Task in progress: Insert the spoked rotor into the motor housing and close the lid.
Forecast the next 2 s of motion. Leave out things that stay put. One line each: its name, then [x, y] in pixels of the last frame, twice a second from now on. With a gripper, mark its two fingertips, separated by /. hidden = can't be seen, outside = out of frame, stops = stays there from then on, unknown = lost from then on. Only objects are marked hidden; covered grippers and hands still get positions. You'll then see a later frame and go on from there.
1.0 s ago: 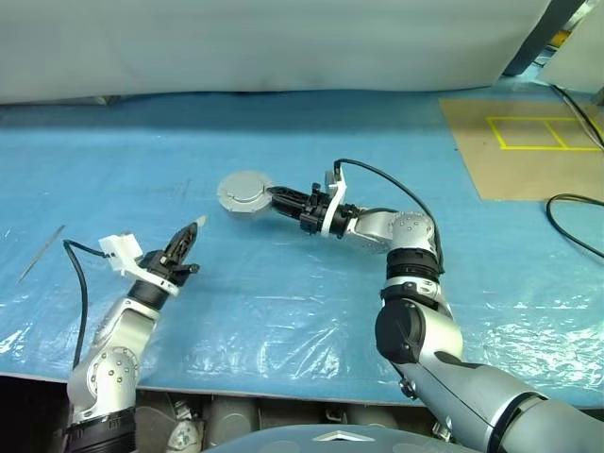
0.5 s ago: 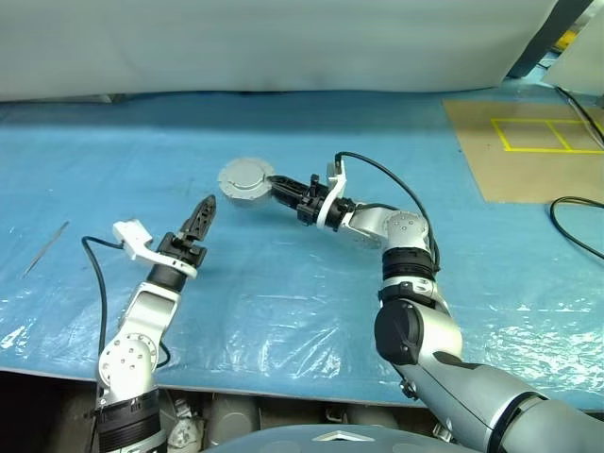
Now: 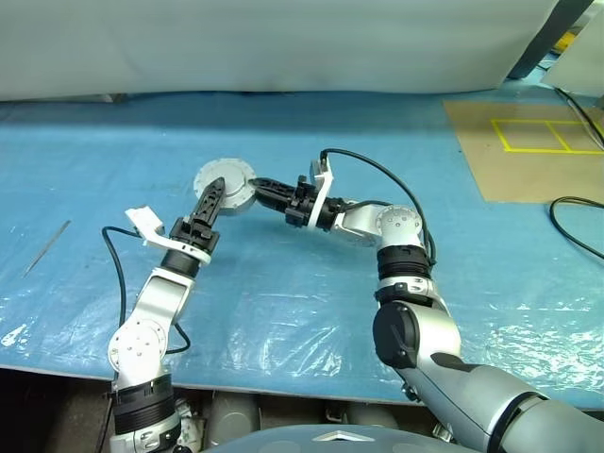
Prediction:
round silver motor housing: [225, 187] [222, 190] [223, 191] [165, 181] [139, 194]
left gripper: [223, 177]/[219, 201] [222, 175]/[219, 198] [220, 176]/[218, 197] [154, 169]/[157, 191] [129, 182]/[133, 201]
right gripper: [248, 181]/[250, 193] [245, 184]/[248, 196] [243, 176]/[249, 198] [250, 168]/[259, 190] [253, 165]/[263, 187]

